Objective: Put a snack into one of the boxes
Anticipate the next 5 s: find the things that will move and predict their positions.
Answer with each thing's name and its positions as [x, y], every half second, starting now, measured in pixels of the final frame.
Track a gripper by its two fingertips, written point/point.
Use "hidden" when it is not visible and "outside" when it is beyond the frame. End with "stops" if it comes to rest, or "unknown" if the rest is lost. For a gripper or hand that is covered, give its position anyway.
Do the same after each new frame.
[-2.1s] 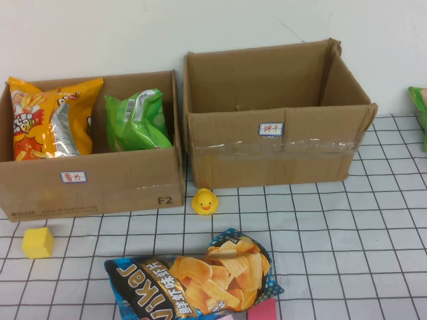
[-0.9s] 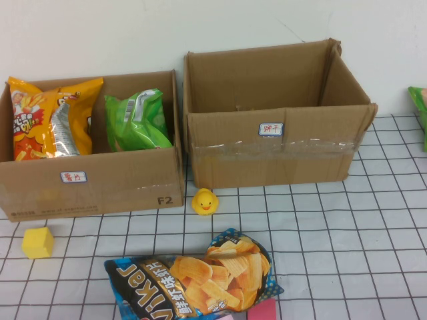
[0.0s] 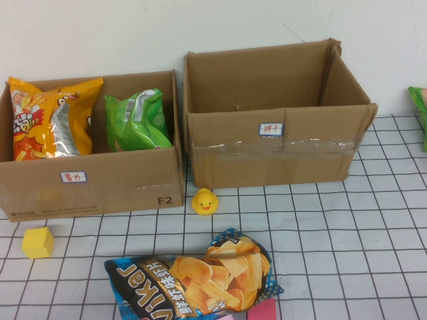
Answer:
robot's left gripper: outside outside outside outside outside outside outside outside outside [3, 300]/[3, 300] [89, 308]/[111, 310]

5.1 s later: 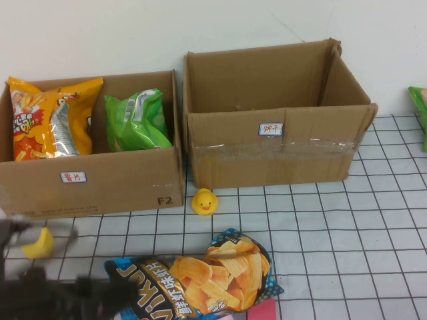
blue Vikar chip bag: [193, 283] [193, 283] [195, 284] [200, 284] [208, 267] [178, 186] [56, 65] [93, 74] [99, 90] stops
robot's left gripper: [106, 291]/[134, 288] [99, 288]/[131, 274] [111, 295]/[137, 275] [158, 305]/[172, 287] [183, 285]/[187, 278] [131, 169]/[140, 171] [15, 64]/[31, 64] [70, 57]/[88, 59] outside/[33, 0] outside outside

